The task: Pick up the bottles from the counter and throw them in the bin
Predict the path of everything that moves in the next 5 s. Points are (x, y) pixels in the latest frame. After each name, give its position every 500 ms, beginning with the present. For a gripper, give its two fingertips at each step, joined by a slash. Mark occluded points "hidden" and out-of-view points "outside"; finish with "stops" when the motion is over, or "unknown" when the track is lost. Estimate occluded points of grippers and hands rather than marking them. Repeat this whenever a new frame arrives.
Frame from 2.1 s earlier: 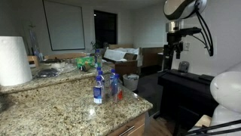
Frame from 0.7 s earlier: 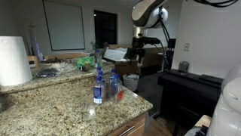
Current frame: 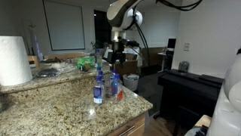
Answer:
blue-capped water bottle with red flower label: (117, 88) (117, 88) (117, 88) (115, 88) (115, 88) (116, 88) (116, 88) (121, 82) (134, 81) (142, 84) (139, 89)
gripper: (121, 69)/(112, 70) (125, 71)/(117, 74) (124, 77)/(116, 80) (119, 80)/(115, 82) (120, 78)/(115, 81) (119, 77)/(113, 81) (116, 78)/(113, 80) (121, 73)/(118, 74) (138, 68)/(135, 70) (145, 77)/(142, 78) (140, 81)/(136, 82)

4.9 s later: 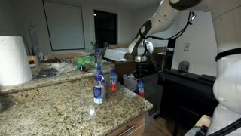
blue-capped water bottle with red flower label: (140, 89) (134, 87) (132, 88) hidden hidden hidden hidden hidden hidden hidden hidden
blue-capped water bottle with red flower label: (113, 81) (113, 81) (113, 81) (113, 81) (113, 81) (113, 81) (113, 81) (113, 81) (113, 81) (114, 80) (128, 73)
gripper: (142, 82)/(138, 83) (134, 81)/(130, 81) (134, 87)/(131, 87) (136, 85)/(130, 85) (128, 69)/(119, 69) (112, 61)/(101, 60) (117, 67)/(107, 68) (119, 71)/(109, 72) (116, 72)/(110, 73) (115, 72)/(112, 73) (130, 66)/(127, 66)

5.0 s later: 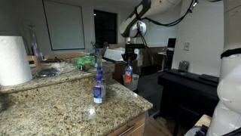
blue-capped water bottle with red flower label: (128, 73) (141, 81) (138, 91) (136, 96) (137, 92) (135, 89) (135, 93) (138, 99) hidden hidden hidden
gripper: (130, 66)/(127, 66) (144, 72)/(141, 73) (139, 85)/(136, 85) (138, 90)/(135, 90) (139, 84)/(136, 84) (137, 82)/(134, 82) (135, 85)/(132, 83) (141, 93)/(137, 92) (143, 87)/(136, 86) (130, 67)/(120, 65) (103, 57)/(91, 55)

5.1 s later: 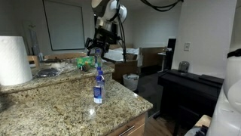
gripper: (101, 58)/(89, 56) (105, 63)/(96, 66) (107, 68)/(98, 71) (103, 72)/(95, 75) (100, 74)/(96, 75) (101, 72)/(101, 72) (113, 59)/(112, 59) (109, 61)/(106, 62) (100, 67)/(93, 69) (104, 70)/(96, 73) (103, 74)/(98, 76)

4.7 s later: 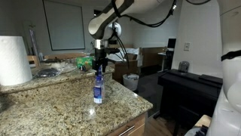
blue-capped water bottle with blue label: (99, 84) (98, 84) (98, 84) (99, 84) (98, 84) (95, 83) stops
gripper: (104, 72)/(97, 75) (102, 75)/(99, 76) (101, 76)/(100, 76) (102, 74)/(98, 76) (100, 74)/(96, 76) (99, 74)/(97, 75) (106, 70)/(106, 70) (111, 67)/(109, 68) (105, 60)/(100, 62) (102, 68)/(95, 71) (97, 71)/(89, 75)

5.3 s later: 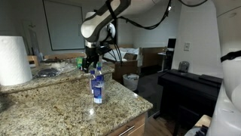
blue-capped water bottle with blue label: (94, 83) (94, 83) (94, 83) (94, 83) (94, 83) (94, 83) (94, 83) (95, 83) (97, 81) (111, 74) (128, 70)
gripper: (95, 68)/(87, 72) (95, 70)/(88, 75) (93, 72)/(88, 75) (91, 74)/(90, 74) (91, 73)/(89, 74) (93, 71)/(88, 75) (95, 71)/(88, 75) (94, 73)/(91, 75) (95, 72)/(93, 74) (108, 65)/(106, 67) (129, 62)/(127, 63)

